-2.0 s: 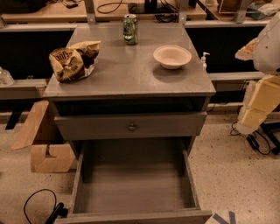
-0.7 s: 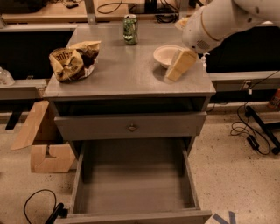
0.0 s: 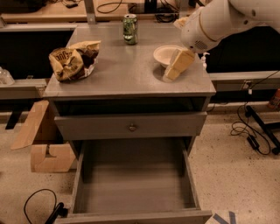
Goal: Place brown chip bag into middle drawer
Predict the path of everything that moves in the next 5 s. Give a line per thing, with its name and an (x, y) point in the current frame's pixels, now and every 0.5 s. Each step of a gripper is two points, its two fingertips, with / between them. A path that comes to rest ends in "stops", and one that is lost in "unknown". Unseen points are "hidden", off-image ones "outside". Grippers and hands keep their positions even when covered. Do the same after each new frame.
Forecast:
robot gripper: (175, 24)/(167, 80) (143, 21)/(149, 76) (117, 22)/(134, 74) (94, 25)/(120, 73) (87, 26)/(116, 73) (73, 23)/(103, 71) (63, 21)/(92, 70) (56, 33)/(81, 76) (54, 48)/(71, 78) (54, 56)/(65, 77) (55, 60)/(63, 75)

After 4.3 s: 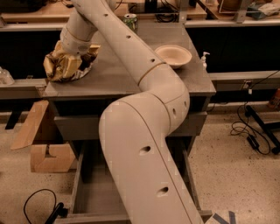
brown chip bag: (70, 63) (70, 63) (70, 63) (72, 60) (75, 49) (67, 38) (45, 34) (27, 68) (29, 114) (89, 157) (118, 168)
robot gripper: (54, 55)/(66, 77) (55, 59)/(64, 76) (56, 62)/(62, 74) (58, 61)/(63, 69) (61, 49)/(67, 58) (49, 34)/(56, 44) (22, 29)/(29, 41) (6, 59)/(10, 72) (12, 105)/(13, 119) (80, 148)/(79, 159) (111, 159)/(110, 169)

